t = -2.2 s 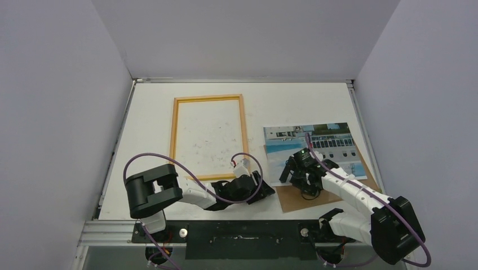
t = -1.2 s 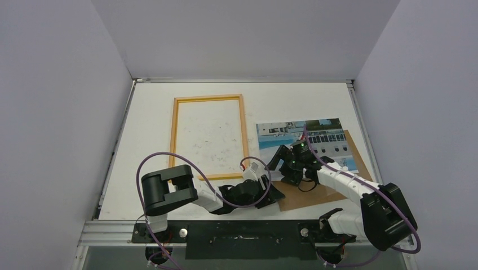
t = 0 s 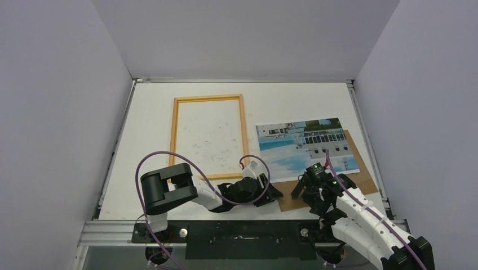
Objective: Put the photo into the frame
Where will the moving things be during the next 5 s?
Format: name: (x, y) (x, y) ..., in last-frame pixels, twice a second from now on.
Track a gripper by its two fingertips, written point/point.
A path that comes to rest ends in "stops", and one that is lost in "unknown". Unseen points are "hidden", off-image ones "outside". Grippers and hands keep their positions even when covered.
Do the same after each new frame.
photo of building and sky: (306, 149) (305, 148) (305, 143) (305, 138) stops
brown backing board: (321, 170) (320, 169) (314, 164) (310, 159) stops
robot's left gripper: (274, 198)/(282, 194) (268, 196)/(276, 192) (261, 191)/(268, 187) (256, 187)/(264, 183) (255, 185)/(263, 180) (257, 176)/(268, 172) (262, 173)/(274, 168) (255, 168)/(266, 163) stops
robot's right gripper: (293, 198)/(310, 211) (283, 196)/(295, 209) (275, 187)/(281, 194) (269, 178)/(274, 183) (274, 172)/(287, 180) (297, 175)/(315, 183) (296, 178)/(315, 186) (317, 155)/(337, 167) (348, 160)/(367, 176) (350, 162)/(364, 181) (351, 163)/(365, 182)

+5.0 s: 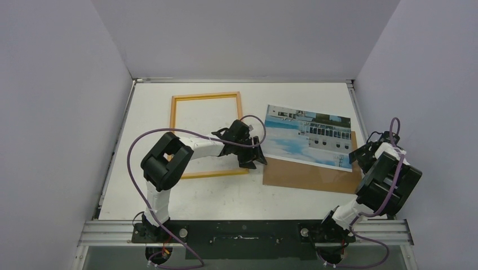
photo of building and sky: (308, 137) (304, 135) (299, 132) (297, 130) (295, 129) (295, 129) (295, 129) (291, 126) (287, 123) stops
brown backing board: (311, 158) (309, 156) (305, 154) (305, 154) (305, 154) (305, 154) (305, 153) (302, 150) (296, 146) stops
robot's left gripper: (256, 167)/(266, 163) (256, 166)/(266, 162) (253, 162)/(261, 158) (253, 162)/(261, 158) (248, 157)/(256, 153) (248, 157)/(257, 153) (248, 157)/(257, 153) (248, 157)/(258, 152) (250, 157)/(258, 151) (249, 157)/(256, 152) (241, 151)/(250, 149)
robot's right gripper: (351, 163)/(365, 182) (346, 159)/(359, 177) (342, 156)/(355, 173) (340, 149)/(353, 165) (326, 155)/(339, 170) (341, 151)/(357, 167) (339, 154)/(351, 168) (338, 147)/(349, 160) (327, 141)/(337, 154) (314, 140)/(330, 150) (275, 130)/(294, 134)

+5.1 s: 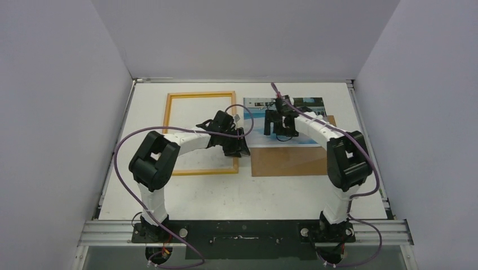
wooden picture frame: (200, 134) (191, 132) (186, 131) stops
photo of building and sky: (287, 123) (287, 124) (285, 131) (285, 135) (285, 135) (287, 138) (289, 141) stops
robot's left gripper: (241, 155)/(249, 153) (231, 154)/(239, 151) (229, 142)/(238, 138) (226, 133)/(236, 130) (226, 128)/(236, 125) (228, 126)/(237, 123) (242, 129)/(249, 128) (259, 148)/(263, 148) (257, 153)/(260, 153) stops
robot's right gripper: (268, 134)/(287, 135) (271, 139)/(291, 136) (281, 159)/(301, 157) (290, 157)/(312, 156) (261, 148)/(281, 145) (259, 166)/(279, 162) (269, 168)/(287, 175) (267, 177)/(278, 188) (261, 173)/(268, 184) (261, 172)/(267, 183) (266, 172)/(269, 186)

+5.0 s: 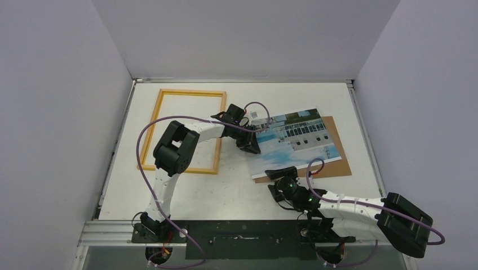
clear plastic sheet: hidden hidden hidden hidden hidden (297, 143) (299, 144) (304, 146) (303, 142) (300, 137) (292, 124)
robot's left gripper: (257, 154)/(260, 154) (257, 155)/(260, 154) (257, 155)/(260, 155) (257, 156)/(260, 155) (257, 156)/(260, 155) (257, 155)/(260, 154) (249, 142)/(258, 141) stops
robot's right gripper: (266, 172)/(270, 186) (265, 170)/(267, 184) (270, 171)/(273, 181) (271, 173)/(273, 179) (272, 169)/(273, 173) (272, 171)/(273, 173) (278, 167)/(278, 168) (298, 170)/(299, 172) (308, 159)/(309, 160) (311, 142)/(311, 143) (297, 117)/(297, 118)

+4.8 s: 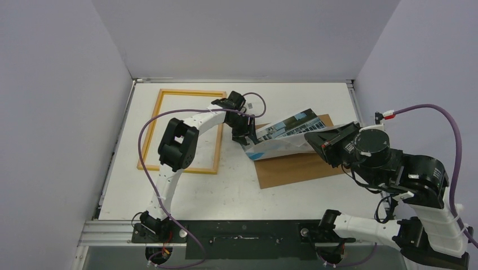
photo of building and sky: (290, 135) (285, 133) (290, 141) (294, 150) stops
clear plastic sheet: (297, 134) (284, 109) (277, 107) (271, 104) (249, 116) (245, 118) (239, 119) (228, 119) (223, 120) (210, 122) (205, 116)
robot's left gripper: (248, 144)/(257, 142) (249, 143)/(258, 141) (249, 143)/(259, 141) (240, 140)/(249, 134) (209, 138)/(216, 128) (172, 137)/(178, 126) (154, 144)/(159, 125) (181, 136)/(184, 116) (191, 124)/(191, 117) (192, 121)/(192, 120) (182, 112)/(182, 110)
robot's right gripper: (304, 134)/(305, 136) (290, 96)/(290, 98) (297, 75)/(297, 77) (269, 98)/(269, 99) (250, 110)/(250, 111) (242, 111)/(242, 113) (228, 123)/(229, 125) (218, 126)/(218, 128) (212, 127)/(212, 128) (212, 128)/(213, 138) (235, 119)/(238, 135)

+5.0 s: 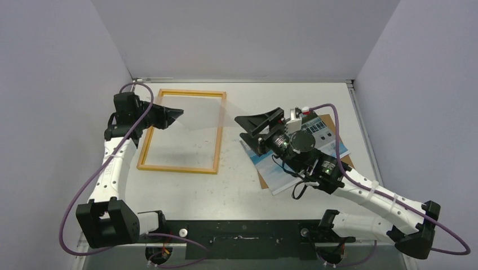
wooden picture frame: (186, 131) (186, 131) (186, 131) (186, 131) (186, 131) (186, 131) (186, 131) (186, 131) (186, 131) (187, 131) (197, 130)
clear plastic sheet: (205, 116) (205, 116) (205, 116) (205, 116) (205, 116) (209, 109) (228, 85) (256, 79) (269, 94) (261, 119) (260, 119)
robot's left gripper: (182, 111)/(182, 110) (183, 114)/(183, 113) (183, 115)/(184, 113) (184, 115)/(184, 114) (186, 116)/(186, 114) (188, 117)/(186, 97) (169, 89)/(176, 70) (144, 113)/(164, 102) (138, 120)/(156, 114) (149, 125)/(156, 122) (155, 125)/(160, 125)
robot's right gripper: (236, 118)/(241, 133) (239, 142)/(257, 122) (229, 148)/(233, 127) (226, 135)/(227, 127) (222, 130)/(224, 125) (230, 118)/(231, 116) (245, 90)/(247, 89) (267, 71)/(270, 71) (272, 102)/(274, 102) (267, 108)/(269, 108) (266, 106)/(268, 106)

